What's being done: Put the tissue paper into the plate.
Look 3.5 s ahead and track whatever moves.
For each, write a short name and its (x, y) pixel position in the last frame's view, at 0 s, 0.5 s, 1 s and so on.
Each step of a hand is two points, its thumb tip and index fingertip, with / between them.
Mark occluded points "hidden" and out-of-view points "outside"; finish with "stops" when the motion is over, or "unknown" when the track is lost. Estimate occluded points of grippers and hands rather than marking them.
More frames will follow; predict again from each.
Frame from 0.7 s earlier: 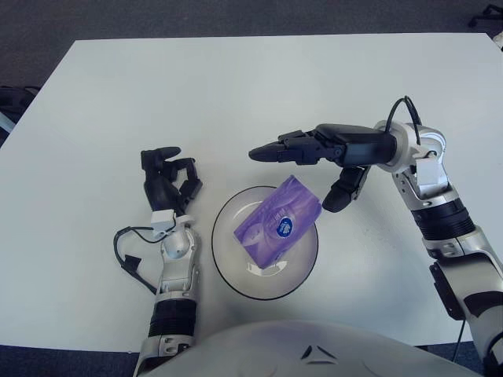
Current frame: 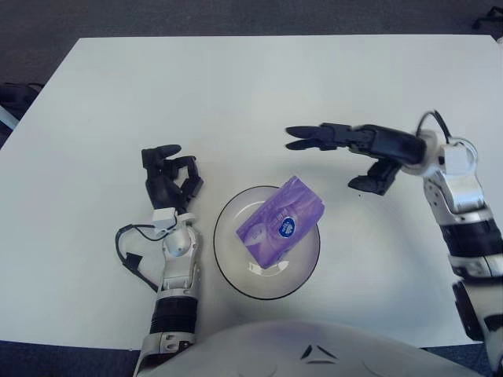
left robot hand: (173, 163)/(182, 148) (175, 162)/(184, 147) (177, 161)/(185, 146) (179, 160)/(187, 145) (181, 162)/(189, 146) (182, 163)/(190, 147) (183, 164)/(192, 148) (185, 165)/(195, 150)
right robot hand: (348, 185)/(285, 130) (329, 158)/(297, 121) (309, 132)/(309, 111) (297, 112)/(322, 105) (315, 120)/(342, 114) (326, 128)/(355, 122) (315, 138)/(340, 129) (310, 141)/(329, 132)

